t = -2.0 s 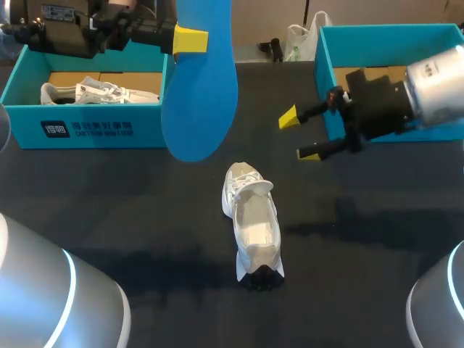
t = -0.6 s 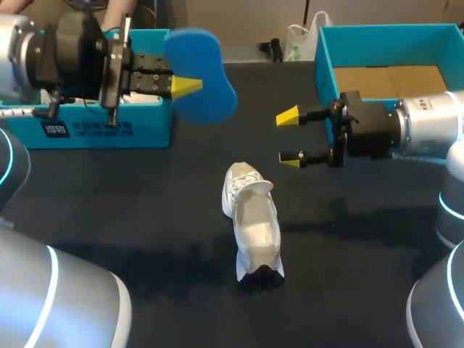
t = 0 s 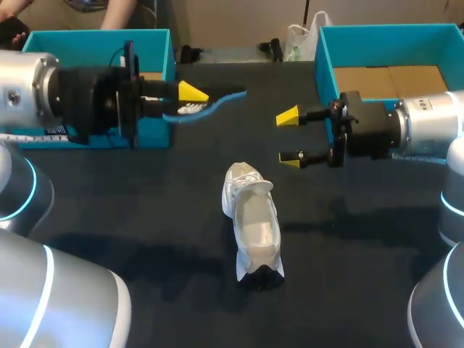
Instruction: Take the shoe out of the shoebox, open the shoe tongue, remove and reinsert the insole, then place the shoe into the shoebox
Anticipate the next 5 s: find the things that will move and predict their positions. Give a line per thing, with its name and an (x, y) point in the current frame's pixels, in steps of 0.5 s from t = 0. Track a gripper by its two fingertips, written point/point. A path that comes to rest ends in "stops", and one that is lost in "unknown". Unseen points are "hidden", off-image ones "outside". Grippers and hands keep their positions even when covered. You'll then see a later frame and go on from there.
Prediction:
black and blue insole: (204, 102) (208, 118) (213, 134) (221, 144) (232, 145) (237, 146) (238, 146) (238, 145) (239, 143) (242, 146) (253, 163)
robot's left gripper: (206, 103)/(206, 106) (210, 128)/(210, 130) (212, 141)/(212, 142) (225, 153)/(225, 154) (236, 154)/(236, 156) (241, 154)/(241, 155) (243, 154)/(243, 155) (243, 153)/(243, 155) (244, 153)/(244, 154) (242, 146)/(239, 162) (211, 141)/(195, 170)
robot's right gripper: (276, 124)/(279, 157) (277, 124)/(279, 157) (276, 124)/(279, 156) (275, 124)/(278, 157) (254, 120)/(259, 152) (245, 120)/(250, 152) (242, 131)/(244, 145) (241, 135)/(242, 142) (242, 138)/(242, 140) (245, 139)/(246, 141) (261, 160)/(261, 162)

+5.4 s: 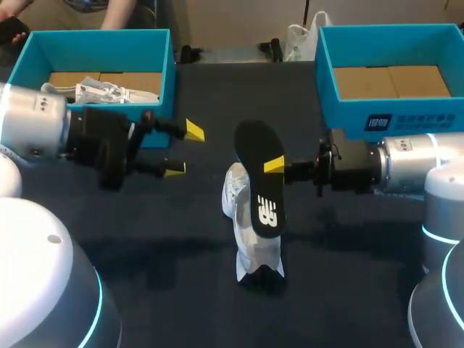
robot's left gripper: (202, 139)/(185, 168) (217, 105)/(191, 137) (235, 90)/(203, 122) (261, 81)/(221, 108) (285, 87)/(241, 104) (298, 93)/(252, 102) (282, 91)/(236, 102) (250, 97)/(209, 121) (231, 109)/(198, 137) (222, 106)/(202, 140) (204, 116)/(195, 153)

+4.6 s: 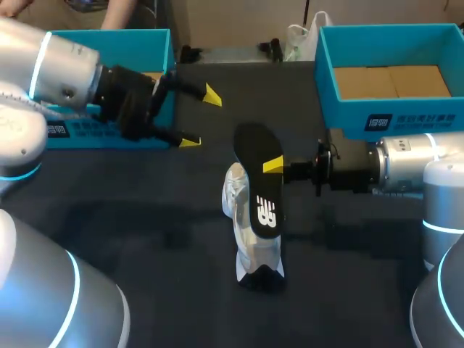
black and blue insole: (261, 176) (261, 176) (258, 176) (254, 175) (250, 174) (250, 174) (250, 174) (249, 175) (245, 179) (236, 186) (216, 202)
robot's left gripper: (219, 106)/(201, 140) (204, 118)/(197, 154) (226, 130)/(222, 166) (237, 135)/(235, 162) (246, 147)/(245, 163) (251, 149)/(250, 162) (252, 151)/(251, 160) (252, 154)/(252, 160) (252, 157)/(252, 159) (240, 165)/(239, 167) (219, 183)/(218, 185)
robot's right gripper: (263, 171)/(264, 172) (263, 171)/(263, 172) (261, 168)/(261, 169) (253, 168)/(254, 170) (252, 167)/(252, 169) (252, 167)/(252, 169) (252, 167)/(252, 169) (252, 167)/(252, 169) (252, 166)/(253, 174) (274, 161)/(278, 182) (286, 185)/(291, 193)

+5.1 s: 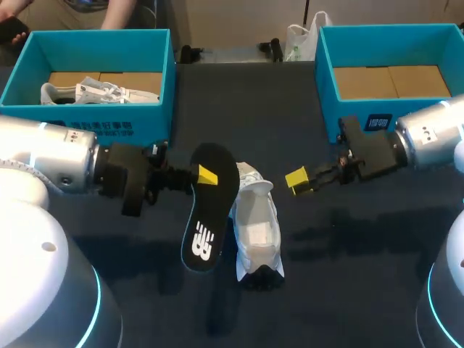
black and blue insole: (212, 205) (214, 226) (213, 239) (212, 253) (213, 264) (218, 267) (223, 264) (230, 259) (236, 256) (243, 253) (250, 254)
robot's left gripper: (216, 183)/(215, 185) (223, 205)/(223, 208) (219, 213)/(218, 215) (220, 237)/(219, 240) (224, 245)/(224, 249) (229, 248)/(228, 251) (235, 248)/(235, 251) (240, 247)/(240, 250) (246, 246)/(246, 249) (254, 245)/(254, 248) (260, 246)/(260, 249)
robot's right gripper: (287, 184)/(293, 191) (304, 216)/(307, 205) (309, 230)/(312, 212) (298, 262)/(305, 238) (300, 260)/(304, 229) (294, 257)/(299, 224) (298, 257)/(300, 221) (295, 253)/(295, 218) stops

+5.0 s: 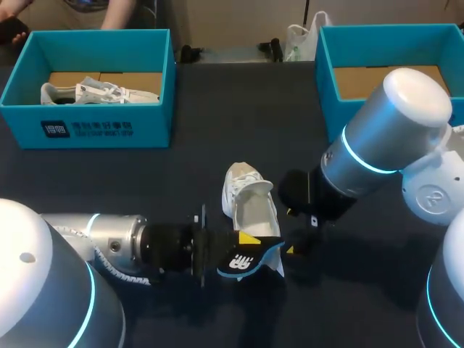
black and blue insole: (250, 254) (254, 250) (252, 247) (253, 245) (255, 241) (256, 240) (258, 236) (261, 233) stops
robot's left gripper: (260, 246)/(260, 249) (262, 242)/(262, 245) (259, 241)/(259, 244) (259, 240)/(259, 243) (261, 236)/(261, 238) (261, 235)/(261, 238) (261, 231)/(261, 234) (259, 229)/(259, 232) (262, 229)/(262, 231) (260, 225)/(260, 234) (260, 223)/(260, 234)

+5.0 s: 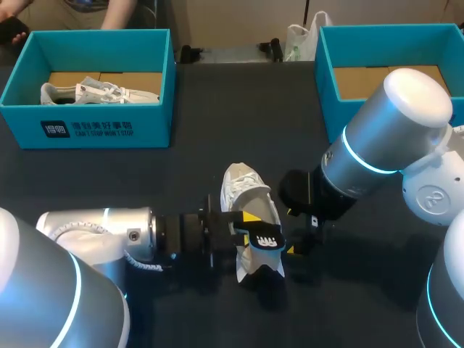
black and blue insole: (261, 233) (261, 235) (262, 235) (262, 230) (258, 220) (259, 218) (259, 220) (258, 216) stops
robot's left gripper: (260, 223)/(260, 234) (260, 224)/(260, 237) (262, 229)/(262, 238) (262, 234)/(262, 237) (259, 226)/(259, 229) (261, 226)/(261, 228) (265, 221)/(265, 235) (270, 230)/(270, 233) (266, 226)/(266, 228) (269, 221)/(269, 230) (268, 227)/(267, 235)

